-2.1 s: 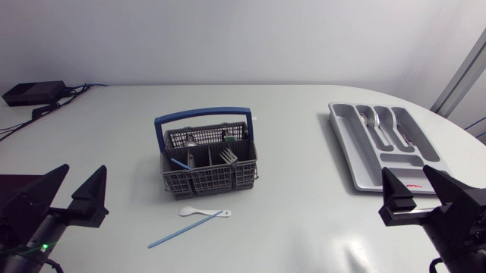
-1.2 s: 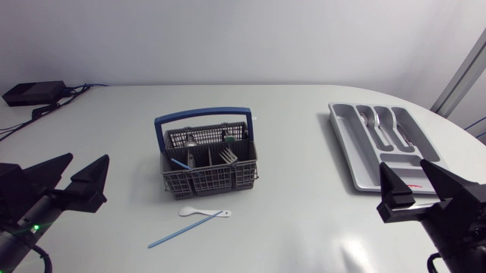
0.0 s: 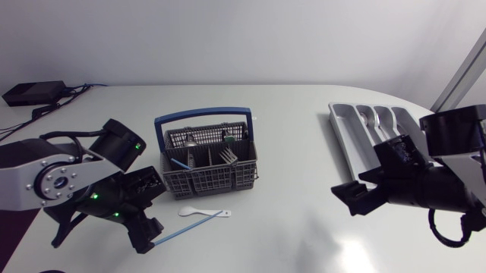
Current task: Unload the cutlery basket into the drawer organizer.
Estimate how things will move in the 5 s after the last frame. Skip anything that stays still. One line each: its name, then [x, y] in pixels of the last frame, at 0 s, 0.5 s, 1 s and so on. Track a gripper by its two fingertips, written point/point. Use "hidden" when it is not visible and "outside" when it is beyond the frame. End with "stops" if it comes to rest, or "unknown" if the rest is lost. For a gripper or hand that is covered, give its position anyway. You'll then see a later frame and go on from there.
blue chopstick: [185, 229] [185, 229] [186, 229] [200, 225] [261, 200] [314, 141] [323, 101] [314, 99] [318, 100] [335, 114] [352, 127]
robot's left gripper: [147, 208]/[159, 234] [156, 225]/[161, 244] [162, 234]/[163, 242] [167, 250]/[167, 252] [236, 212]/[237, 213] [293, 164]/[294, 165] [302, 131]/[303, 131] [301, 127]/[302, 127] [305, 129]/[306, 130] [285, 113]/[302, 118] [226, 159]/[235, 183]
robot's right gripper: [325, 190]/[354, 175] [318, 208]/[341, 185] [313, 211]/[335, 187] [314, 211]/[336, 187] [324, 196]/[347, 177] [308, 157]/[326, 149] [305, 122]/[319, 122] [304, 109]/[313, 111] [299, 108]/[301, 108] [313, 110]/[314, 110] [360, 129]/[360, 129]

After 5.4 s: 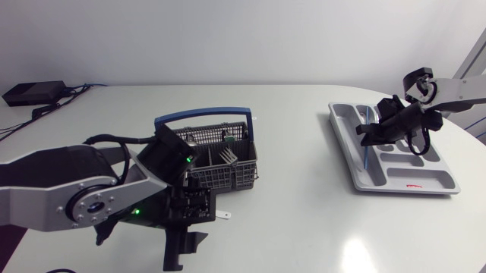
blue chopstick: [366, 138] [349, 149] hidden [349, 149] stops
white spoon: [205, 210] [205, 210] [205, 210] [205, 210] [205, 210] [205, 210] [205, 211] [212, 214] [254, 215] [344, 197] [401, 179]
robot's left gripper: [203, 209]/[202, 238] [197, 214]/[195, 243] [179, 207]/[181, 234] [174, 186]/[181, 209] [182, 181]/[190, 202] [158, 179]/[169, 200] [149, 188]/[161, 210] [147, 190]/[159, 213] [146, 191]/[158, 214] [150, 193]/[161, 217] [150, 194]/[161, 218]
robot's right gripper: [358, 142]/[358, 142] [345, 149]/[364, 147] [270, 187]/[287, 164] [222, 225]/[236, 196] [201, 230]/[215, 201] [195, 223]/[208, 196] [192, 216]/[200, 200] [195, 214]/[196, 212] [235, 225]/[235, 224] [339, 196]/[339, 195] [405, 172]/[405, 172]

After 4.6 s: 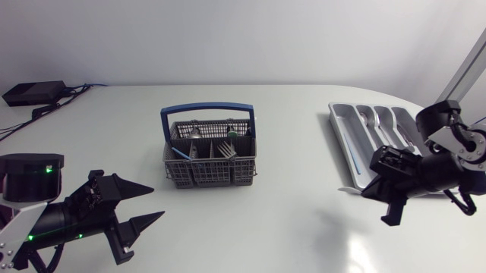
white spoon: [364, 193] [407, 177] [418, 176] [418, 180] stops
blue chopstick: [189, 159] [189, 159] [189, 159] [189, 159] [189, 159] [191, 160] [193, 153] [191, 153] [189, 152] [187, 152] [257, 136]
robot's left gripper: [151, 193]/[162, 217] [150, 193]/[161, 218] [148, 194]/[160, 218] [141, 189]/[155, 213] [157, 152]/[172, 168] [175, 143]/[189, 157] [170, 130]/[185, 144] [145, 97]/[145, 97] [162, 123]/[162, 123] [173, 127]/[173, 128] [163, 79]/[173, 85]
robot's right gripper: [356, 194]/[356, 193] [411, 169]/[412, 169] [412, 174]/[414, 166] [390, 162]/[399, 140] [320, 169]/[330, 144] [275, 184]/[285, 157] [259, 195]/[269, 166] [225, 179]/[238, 146] [186, 179]/[203, 139] [185, 172]/[189, 163] [212, 194]/[213, 193]

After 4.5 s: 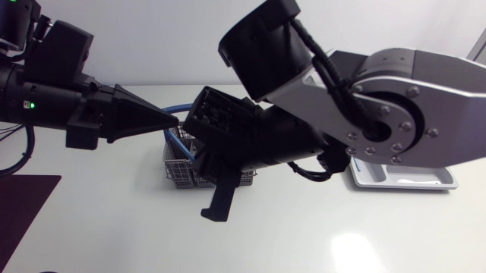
blue chopstick: [187, 152] [257, 136] [325, 123] [369, 126] [358, 139] [356, 142] [354, 145] [354, 145] [354, 145] hidden hidden
metal fork: hidden hidden [232, 159] [232, 159] [233, 159] [233, 160] [235, 159] [238, 149] [231, 123] [244, 126] [261, 149]
robot's left gripper: [173, 127]/[173, 128] [163, 79]/[173, 85] [172, 114]/[191, 133] [187, 141]/[204, 165] [193, 142]/[210, 166] [209, 151]/[223, 173] [227, 148]/[229, 152] [230, 146]/[231, 146] [221, 106]/[221, 106] [229, 103]/[229, 103] [260, 151]/[260, 151]
robot's right gripper: [185, 172]/[189, 163] [212, 194]/[213, 193] [330, 126]/[330, 125] [362, 125]/[362, 125] [351, 141]/[357, 141] [344, 139]/[368, 136] [325, 136]/[351, 131] [325, 141]/[351, 136] [318, 135]/[344, 127] [296, 137]/[319, 115] [280, 185]/[291, 156]

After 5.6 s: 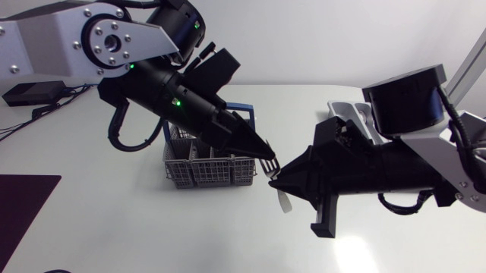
metal fork: [276, 180] [277, 186] [358, 130] [395, 104] [395, 114] [389, 125] stops
grey cutlery basket with blue handle: [210, 149] [210, 149] [210, 149] [210, 149] [210, 149] [210, 149] [210, 149] [210, 149] [213, 161] [216, 174] [227, 177]
mint green spoon: hidden [233, 142] [233, 142] [233, 142] [233, 142] [233, 142] [233, 142] [233, 142] [235, 156] [238, 174] [251, 177]
metal spoon: hidden [196, 143] [196, 143] [196, 143] [196, 143] [196, 143] [196, 143] [196, 143] [203, 149] [211, 157] [221, 160]
robot's left gripper: [268, 161]/[269, 161] [256, 119]/[264, 124] [190, 79]/[210, 89] [157, 106]/[178, 119] [160, 108]/[183, 124] [153, 116]/[176, 132] [138, 141]/[160, 156] [148, 167]/[159, 176] [152, 171]/[159, 177] [155, 160]/[163, 165] [161, 172]/[167, 178]
robot's right gripper: [264, 186]/[266, 180] [269, 188]/[269, 188] [357, 124]/[357, 124] [393, 97]/[393, 97] [392, 109]/[392, 109] [377, 118]/[391, 117] [327, 115]/[346, 109] [263, 104]/[267, 102] [239, 118]/[239, 118] [244, 145]/[244, 145] [273, 150]/[273, 150]

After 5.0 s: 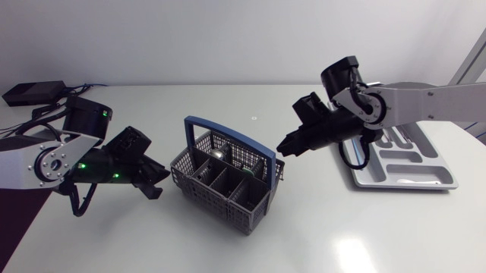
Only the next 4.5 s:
grey cutlery basket with blue handle: [227, 177] [228, 177] [229, 174] [222, 173] [220, 174] [220, 174] [221, 174] [221, 174] [219, 174] [213, 176]
mint green spoon: [251, 177] [250, 177] [241, 180] [222, 186] [217, 185] [217, 185] [218, 186] [219, 187] [217, 187] [208, 187]
metal spoon: [221, 160] [223, 159] [230, 158] [237, 160] [235, 162] [236, 162] [236, 162] [237, 162] [235, 162] [230, 163]
robot's left gripper: [161, 172]/[167, 178] [169, 188]/[174, 195] [182, 161]/[187, 165] [193, 149]/[198, 153] [164, 140]/[172, 146] [183, 170]/[193, 174] [199, 175]/[209, 178] [208, 176]/[216, 178] [214, 173]/[215, 173] [204, 174]/[204, 174]
robot's right gripper: [273, 150]/[273, 150] [273, 158]/[273, 158] [271, 180]/[271, 180] [247, 206]/[247, 206] [261, 203]/[266, 197] [265, 205]/[279, 189] [270, 204]/[283, 188] [276, 206]/[289, 190] stops

